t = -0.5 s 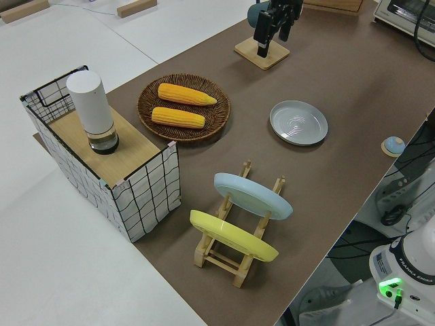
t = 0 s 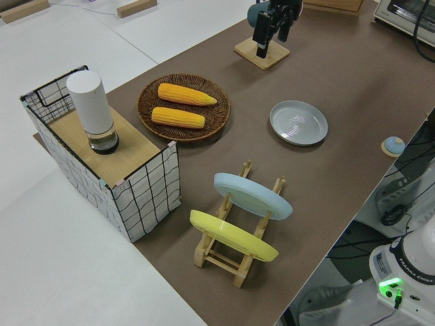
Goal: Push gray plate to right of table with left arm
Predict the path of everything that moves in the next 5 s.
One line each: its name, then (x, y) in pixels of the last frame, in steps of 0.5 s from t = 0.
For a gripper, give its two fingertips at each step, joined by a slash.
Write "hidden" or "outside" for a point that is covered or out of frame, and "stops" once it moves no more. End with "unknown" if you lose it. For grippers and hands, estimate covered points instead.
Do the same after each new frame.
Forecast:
gray plate: (299, 123) (299, 123) (299, 123) (299, 123) (299, 123) (299, 123) (299, 123) (299, 123) (302, 120) (311, 110) (321, 99)
black robot gripper: (261, 56)/(282, 40) (269, 73)/(289, 56) (277, 90)/(295, 72) (285, 109)/(302, 89) (293, 132)/(308, 112) (291, 136)/(302, 122) (290, 139)/(296, 131) (289, 141)/(293, 137) (292, 139)/(296, 135) (305, 129)/(308, 125) (317, 119)/(320, 115)

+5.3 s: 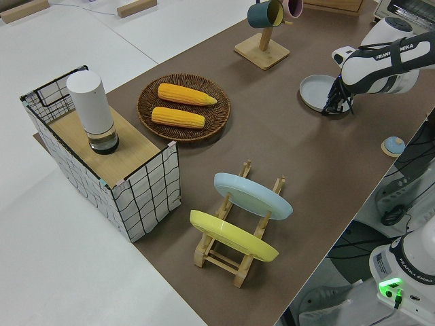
gray plate: (326, 94) (333, 87) (339, 80) stops
black robot gripper: (324, 113)/(327, 110) (332, 106)/(335, 103) (340, 99)/(342, 95) (343, 98)/(344, 93) (343, 100)/(343, 89) (342, 103)/(341, 85) (323, 85)/(327, 67) (307, 67)/(318, 52) (296, 53)/(314, 39) (290, 48)/(311, 35) (288, 49)/(309, 35)

